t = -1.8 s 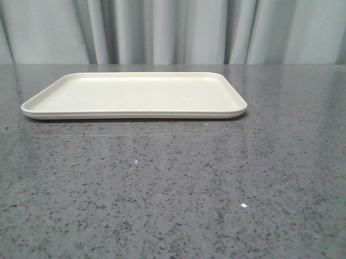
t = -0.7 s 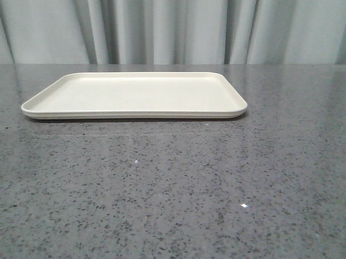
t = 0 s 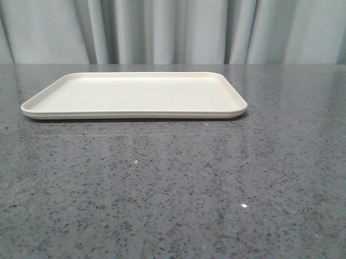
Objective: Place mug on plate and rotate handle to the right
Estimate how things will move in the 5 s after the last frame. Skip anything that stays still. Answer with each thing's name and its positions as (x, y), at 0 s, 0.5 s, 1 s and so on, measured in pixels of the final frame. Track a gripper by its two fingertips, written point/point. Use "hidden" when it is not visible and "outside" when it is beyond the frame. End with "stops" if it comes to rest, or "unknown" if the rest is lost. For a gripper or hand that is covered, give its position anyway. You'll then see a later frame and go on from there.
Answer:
white smiley mug with black handle: hidden hidden hidden hidden hidden hidden hidden hidden (2, 46) (45, 41) (95, 41)

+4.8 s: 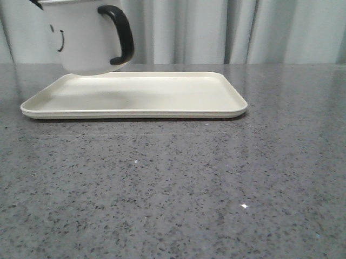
white smiley mug with black handle: (88, 36) (105, 49) (122, 62) (138, 74) stops
left gripper: (44, 10)/(52, 8) (63, 25)/(73, 21) (82, 40)/(95, 35) (101, 56)/(116, 49) (94, 46)/(124, 35) outside outside outside outside outside outside

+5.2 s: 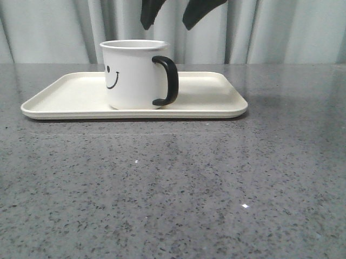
white smiley mug with black handle: (138, 74) (140, 74) (143, 65) (146, 41) (145, 38) (143, 54) (139, 71) (139, 71) (137, 73) stops
right gripper: (146, 29)/(188, 30) (154, 50)/(182, 52) (161, 48)/(175, 49) outside outside (143, 36)/(151, 34) (139, 54)/(148, 52) (138, 55)/(148, 52) (137, 48)/(149, 43) (135, 37)/(150, 30) outside

